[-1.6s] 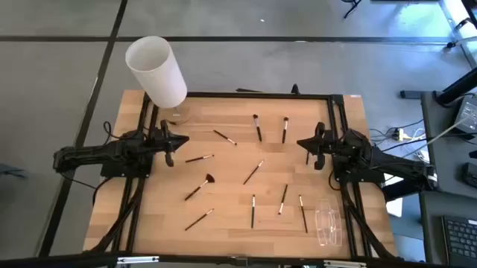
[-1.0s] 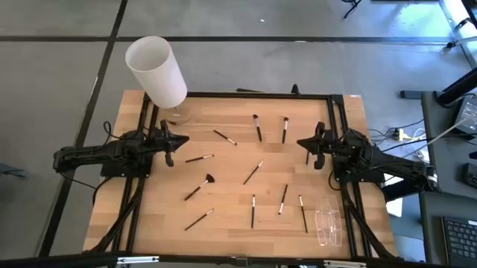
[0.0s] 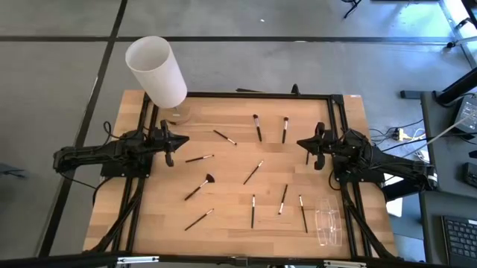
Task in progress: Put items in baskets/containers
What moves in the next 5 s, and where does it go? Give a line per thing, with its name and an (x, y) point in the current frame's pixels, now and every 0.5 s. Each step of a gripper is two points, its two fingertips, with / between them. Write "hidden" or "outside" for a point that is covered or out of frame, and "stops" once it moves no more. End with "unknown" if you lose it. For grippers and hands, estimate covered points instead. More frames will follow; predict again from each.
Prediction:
robot's left gripper: (189, 138)/(190, 139) (189, 138)/(190, 139) (189, 138)/(190, 139) (189, 138)/(190, 139) (190, 143)/(190, 144) (190, 142)/(190, 143) (187, 129)/(188, 129) (193, 128)/(193, 128) (207, 131)/(207, 131) (212, 122)/(216, 127) (215, 136)/(219, 141)
robot's right gripper: (296, 143)/(296, 143) (296, 143)/(296, 143) (296, 143)/(296, 143) (296, 142)/(296, 142) (299, 132)/(299, 132) (298, 131)/(298, 130) (296, 126)/(296, 126) (287, 122)/(292, 120) (282, 127)/(287, 125) (284, 125)/(288, 124) (289, 131)/(291, 131)

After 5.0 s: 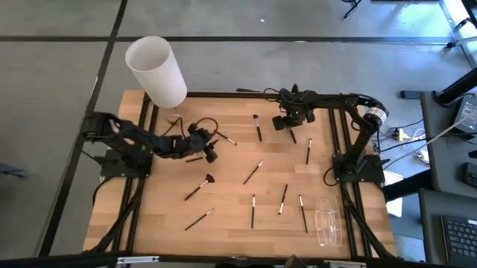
round-tipped makeup brush: (291, 131) (298, 147) (306, 163) (313, 179) (325, 192) (325, 197) (326, 198) (328, 199) stops
robot's left gripper: (215, 136)/(219, 141) (213, 147)/(216, 153) (209, 143)/(213, 148) (209, 136)/(214, 140) (211, 136)/(215, 140) (211, 136)/(216, 140) (211, 134)/(216, 138) (212, 134)/(216, 138) (210, 132)/(215, 136) (223, 130)/(226, 135) (218, 128)/(221, 133)
robot's right gripper: (289, 131)/(291, 131) (287, 127)/(289, 126) (296, 152)/(298, 150) (309, 178)/(310, 176) (320, 192)/(320, 189) (318, 195)/(319, 192) (321, 198)/(322, 194) (323, 198)/(324, 193) (321, 181)/(325, 174) (301, 143)/(307, 140) (263, 133)/(268, 131)

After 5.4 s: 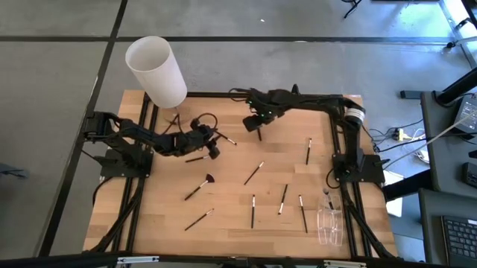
angled makeup brush: (258, 128) (259, 128) (266, 132) (271, 134) (274, 134) (280, 140) (299, 164) (317, 188) (328, 201) hidden (329, 204)
robot's left gripper: (219, 130)/(222, 136) (219, 133)/(223, 138) (219, 133)/(223, 138) (219, 133)/(223, 138) (219, 133)/(222, 139) (217, 138)/(220, 143) (214, 134)/(218, 138) (213, 136)/(217, 141) (211, 132)/(215, 137) (212, 131)/(216, 135) (214, 144)/(216, 149)
robot's right gripper: (256, 123)/(262, 121) (256, 126)/(261, 123) (265, 133)/(266, 132) (264, 135)/(266, 134) (263, 125)/(264, 124) (279, 140)/(281, 139) (315, 176)/(316, 174) (320, 195)/(321, 192) (324, 199)/(326, 195) (319, 192)/(321, 187) (300, 168)/(304, 163)

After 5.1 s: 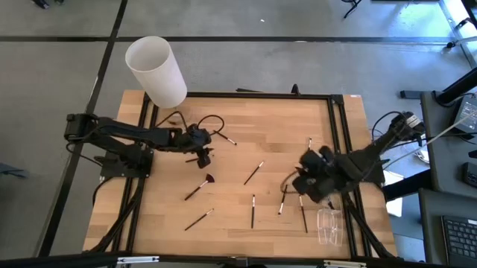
fan makeup brush: (200, 187) (200, 187) (200, 187) (200, 187) (200, 187) (200, 187) (200, 187) (200, 187) (203, 176) (212, 157) (222, 149)
robot's left gripper: (210, 143)/(213, 149) (209, 146)/(211, 152) (209, 150)/(211, 155) (216, 147)/(217, 153) (203, 156)/(203, 162) (199, 166)/(202, 171) (201, 180)/(204, 185) (196, 187)/(199, 192) (201, 181)/(201, 182) (208, 150)/(209, 151) (219, 151)/(220, 151)
robot's right gripper: (295, 166)/(299, 161) (251, 157)/(253, 151) (249, 137)/(251, 132) (256, 144)/(258, 139) (265, 147)/(266, 141) (264, 153)/(265, 148) (264, 152)/(265, 147) (264, 152)/(265, 147) (259, 151)/(260, 146) (247, 142)/(246, 138) (228, 153)/(227, 149)

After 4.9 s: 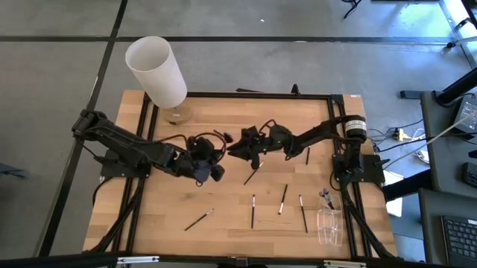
fan makeup brush: (221, 149) (225, 150) (227, 150) (256, 154) (285, 157) (309, 159) hidden hidden (331, 199) stops
robot's left gripper: (221, 151)/(221, 152) (224, 153)/(225, 153) (227, 153)/(228, 154) (226, 155)/(229, 160) (228, 145)/(232, 152) (247, 155)/(250, 163) (245, 156)/(248, 163) (245, 156)/(248, 162) (245, 152)/(248, 159) stops
robot's right gripper: (228, 153)/(227, 149) (226, 152)/(225, 146) (225, 152)/(225, 151) (229, 149)/(229, 148) (276, 143)/(277, 142) (309, 173)/(310, 172) (325, 186)/(326, 185) (329, 196)/(331, 194) (326, 179)/(329, 174) (323, 150)/(326, 149) (303, 145)/(309, 142)

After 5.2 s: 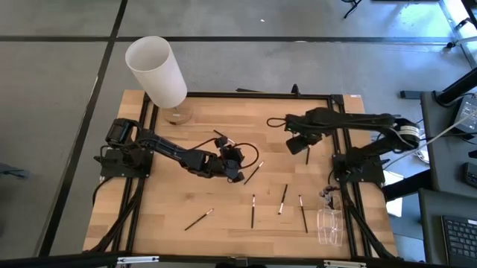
thin makeup brush: (309, 151) (309, 151) (308, 150) (304, 148) (298, 145) (297, 145) (298, 147) (301, 151) (298, 155) (294, 167) (307, 198)
robot's left gripper: (241, 149)/(244, 156) (237, 151)/(240, 157) (237, 151)/(240, 158) (239, 151)/(242, 158) (239, 151)/(242, 158) (239, 151)/(242, 158) (239, 151)/(242, 158) (240, 150)/(243, 157) (246, 154)/(248, 161) (245, 153)/(247, 161) (253, 159)/(256, 167)
robot's right gripper: (304, 144)/(309, 141) (305, 141)/(312, 138) (309, 152)/(314, 150) (304, 149)/(309, 148) (300, 146)/(305, 145) (297, 137)/(302, 137) (298, 141)/(303, 141) (300, 151)/(301, 150) (293, 148)/(294, 147) (282, 157)/(282, 157) (301, 193)/(301, 192)

